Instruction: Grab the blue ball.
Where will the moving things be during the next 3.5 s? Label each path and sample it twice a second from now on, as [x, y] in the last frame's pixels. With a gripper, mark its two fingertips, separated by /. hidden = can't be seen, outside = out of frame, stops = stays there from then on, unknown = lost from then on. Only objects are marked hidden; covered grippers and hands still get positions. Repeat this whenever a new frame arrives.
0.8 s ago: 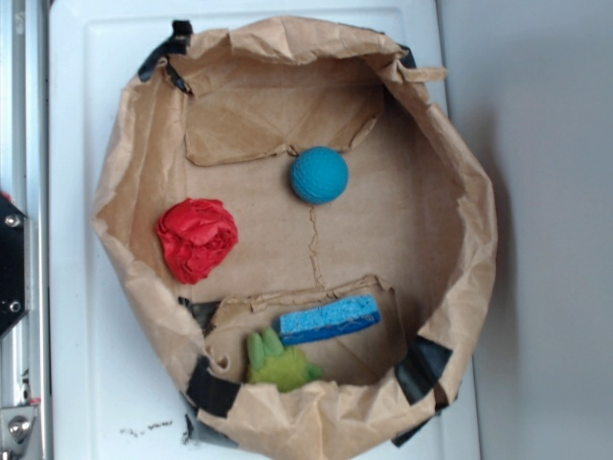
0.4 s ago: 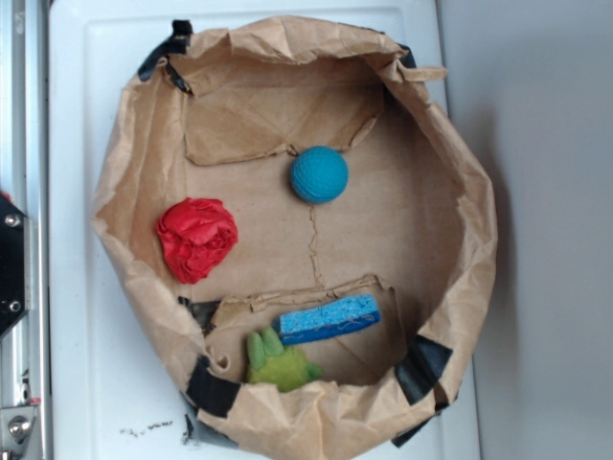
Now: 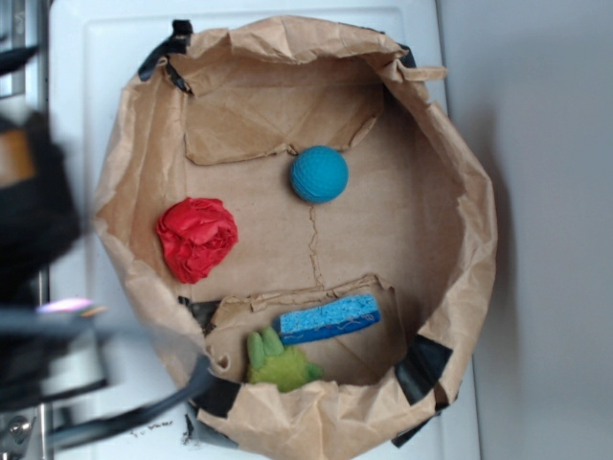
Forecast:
blue ball: [319, 174] [319, 174] [319, 174] hidden hidden hidden hidden [269, 151]
black robot gripper: [29, 196]/[53, 350] [128, 173]/[157, 323] [259, 144]/[278, 285] [345, 125]/[349, 243] [358, 120]/[353, 214] [338, 112]/[336, 195] [306, 98]/[322, 178] [275, 84]/[307, 160]

